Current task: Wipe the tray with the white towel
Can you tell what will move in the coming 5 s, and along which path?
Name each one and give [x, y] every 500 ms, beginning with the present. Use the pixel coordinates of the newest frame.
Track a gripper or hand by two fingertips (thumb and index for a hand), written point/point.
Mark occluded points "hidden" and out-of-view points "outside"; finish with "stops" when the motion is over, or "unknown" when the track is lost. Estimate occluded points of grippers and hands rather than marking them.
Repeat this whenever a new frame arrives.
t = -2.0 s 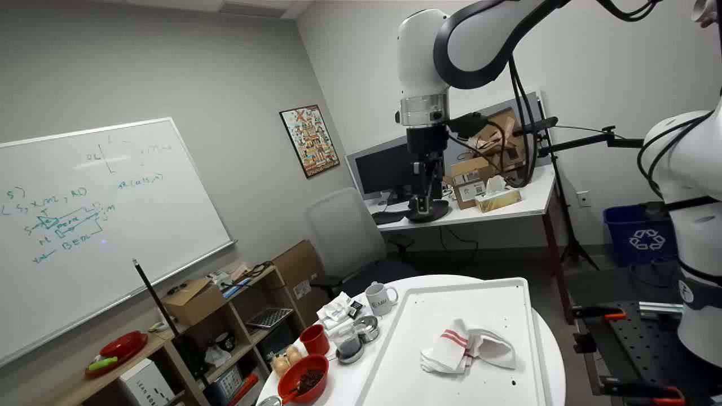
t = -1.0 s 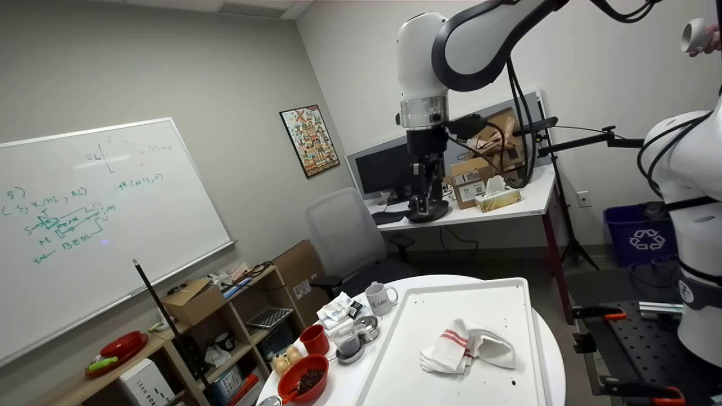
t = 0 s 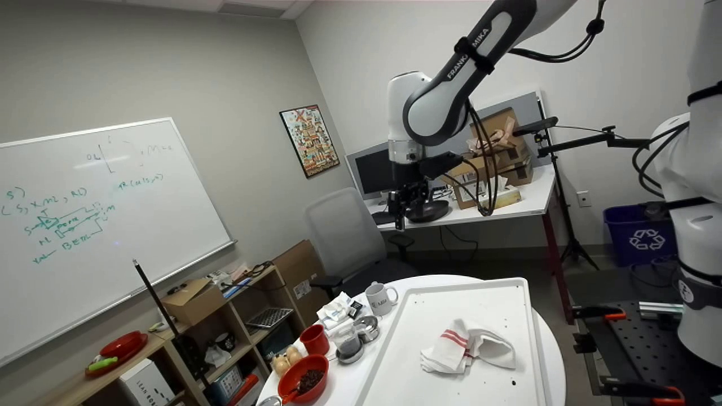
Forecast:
gripper: [418, 217]/[400, 230] [408, 232]/[389, 244] [408, 250]/[387, 263] [424, 270]/[403, 285] [432, 274]/[412, 289] [434, 275]/[413, 291] [447, 291]/[426, 307] [467, 311]/[448, 329] [475, 317]/[457, 336] [471, 327]/[461, 339] [466, 335]/[464, 338]

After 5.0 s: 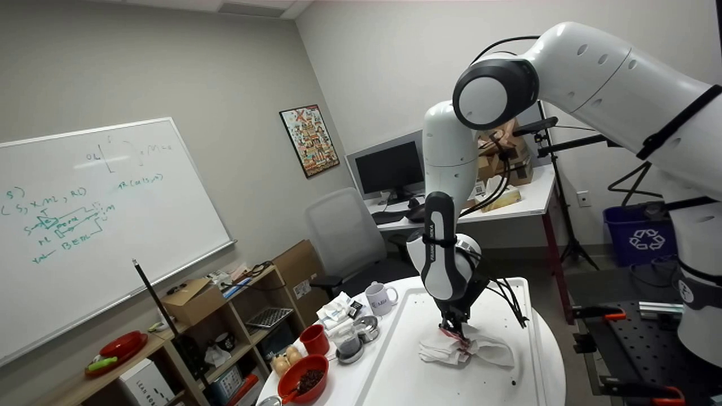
white towel with red stripes: [464, 347] [468, 353] [466, 380] [468, 398] [473, 404] [483, 404] [486, 403] [485, 403] [470, 403] [439, 388] [429, 320]
gripper: [466, 335]/[464, 338] [468, 341]/[467, 344] [462, 364]/[462, 368] [455, 385]/[457, 390] outside outside outside outside outside [422, 367]/[423, 371] [421, 300]/[421, 303]

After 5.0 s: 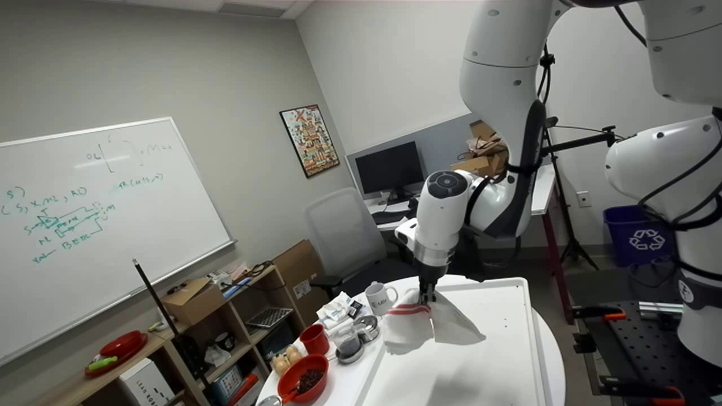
white towel with red stripes: [429, 320] [443, 264] [456, 248] [450, 245] [453, 250] [447, 256] [444, 258] [445, 258] [449, 262] [454, 265] [459, 268]
gripper: [421, 300]/[421, 303] [437, 248]/[436, 250] [451, 230]/[450, 232] [448, 227]/[446, 228] [451, 234]/[449, 235] [444, 240]/[442, 240] [442, 243]/[440, 243] [442, 243]/[440, 243] [445, 246]/[443, 246] [447, 243]/[445, 244] [454, 254]/[452, 255]

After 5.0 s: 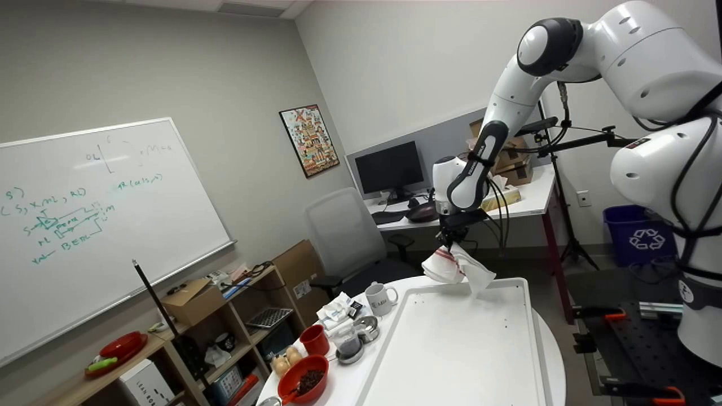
white towel with red stripes: [459, 268] [465, 276] [471, 285] [477, 292] [476, 297] [477, 304] [478, 310] [478, 314] [477, 318] [476, 322] [477, 328]
gripper: [454, 254]/[452, 255] [462, 268]/[460, 269] [471, 278]/[469, 280] [477, 283]/[476, 286] [472, 286]/[471, 289] [470, 295]/[470, 298] [471, 302]/[471, 305] [471, 302]/[470, 305] [468, 305]/[468, 307] [468, 310]/[467, 313] [470, 319]/[469, 322]

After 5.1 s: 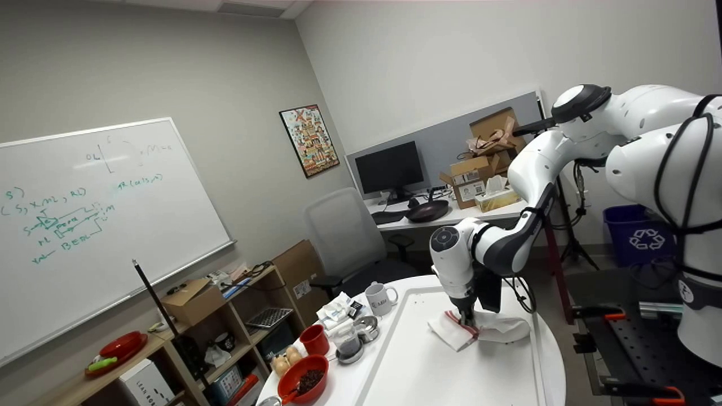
white towel with red stripes: [477, 329] [478, 333] [475, 341] [471, 349] [468, 358] [467, 360] [467, 360] [467, 360] [467, 361] [464, 372] [460, 395]
gripper: [470, 320]/[469, 323] [471, 333]/[471, 336] [468, 341]/[468, 344] [466, 350]/[467, 354] [465, 360]/[466, 364] [464, 361]/[466, 365] [464, 361]/[466, 365] [464, 361]/[466, 365] [464, 360]/[465, 364] [461, 370]/[462, 374] [459, 398]/[460, 403]

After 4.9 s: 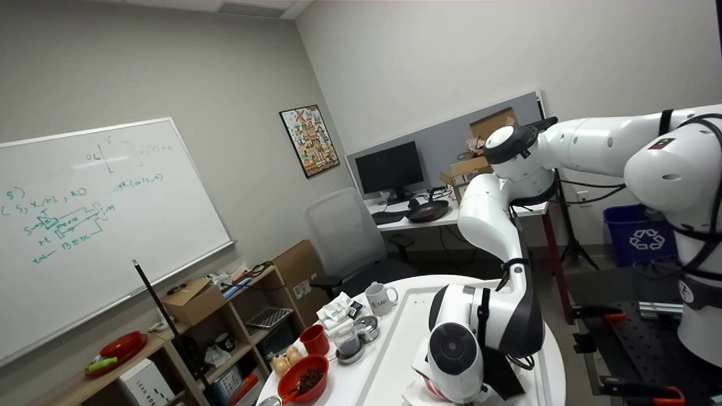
white towel with red stripes: [460, 395] hidden hidden hidden hidden hidden hidden hidden [507, 403] stops
white VR controller: hidden hidden hidden hidden hidden hidden [719, 26] [709, 23] [696, 24] [692, 21] [692, 18]
human hand: outside outside outside outside outside outside outside [702, 23]/[695, 45] [691, 25]/[684, 47] [688, 23]/[678, 44] [690, 19]/[679, 41]
gripper: [459, 394]/[460, 398] outside outside outside outside outside outside outside [445, 370]/outside [440, 345]/[459, 389] [441, 342]/[459, 385]

